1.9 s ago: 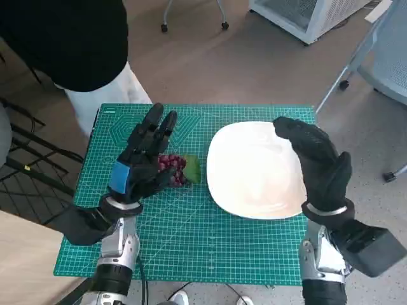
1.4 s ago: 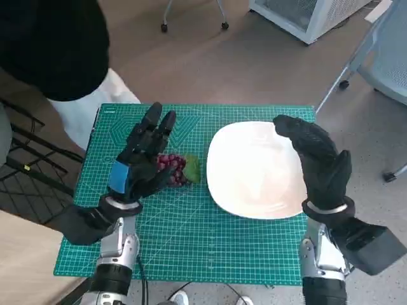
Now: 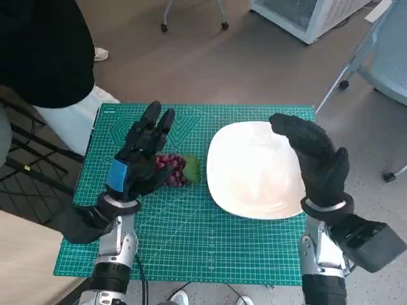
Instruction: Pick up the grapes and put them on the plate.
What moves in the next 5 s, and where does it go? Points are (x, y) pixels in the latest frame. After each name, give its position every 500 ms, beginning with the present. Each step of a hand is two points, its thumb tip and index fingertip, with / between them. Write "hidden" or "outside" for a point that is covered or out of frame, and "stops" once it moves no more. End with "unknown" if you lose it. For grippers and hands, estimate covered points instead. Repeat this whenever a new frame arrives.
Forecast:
left robot hand: (172, 167)/(171, 110) (177, 172)/(170, 111) (163, 177)/(163, 111) (169, 178)/(168, 119) (176, 179)/(173, 127) (179, 183)/(179, 131) (178, 186)/(181, 139) (178, 187)/(182, 140) (178, 187)/(183, 140) (178, 183)/(183, 141) (178, 178)/(182, 141)

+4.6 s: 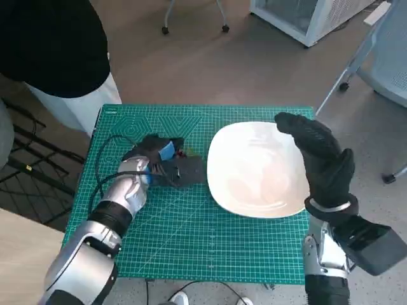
purple grape bunch with green leaf: (167, 163) (169, 162) (169, 162) (169, 163) (170, 163) (171, 151) (172, 134) (168, 132) (176, 136) (208, 141) (241, 146)
left robot hand: (178, 180)/(182, 141) (178, 178)/(182, 141) (178, 178)/(182, 141) (178, 178)/(182, 142) (179, 177)/(184, 141) (181, 168)/(188, 129) (182, 154)/(191, 110) (177, 157)/(187, 107) (182, 158)/(191, 109) (216, 161)/(227, 116) (250, 163)/(263, 123)
right robot hand: (348, 150)/(277, 117) (348, 149)/(277, 116) (348, 148)/(276, 116) (348, 148)/(276, 115) (348, 147)/(276, 114) (349, 146)/(276, 113) (350, 146)/(277, 114) (350, 147)/(278, 114) (351, 147)/(278, 114) (358, 150)/(284, 115) (365, 154)/(290, 116)

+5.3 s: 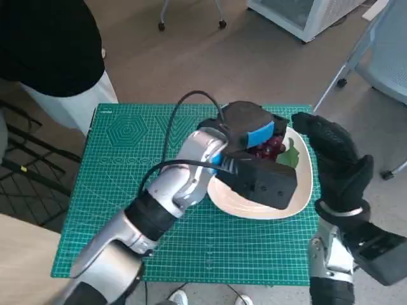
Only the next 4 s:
purple grape bunch with green leaf: (261, 149) (263, 151) (263, 150) (263, 179) (261, 186) stops
left robot hand: (270, 165)/(285, 128) (272, 166)/(288, 129) (271, 164)/(287, 128) (271, 169)/(297, 133) (253, 165)/(289, 119) (227, 134)/(227, 77) (192, 144)/(188, 90) (172, 155)/(167, 101) (176, 162)/(170, 107)

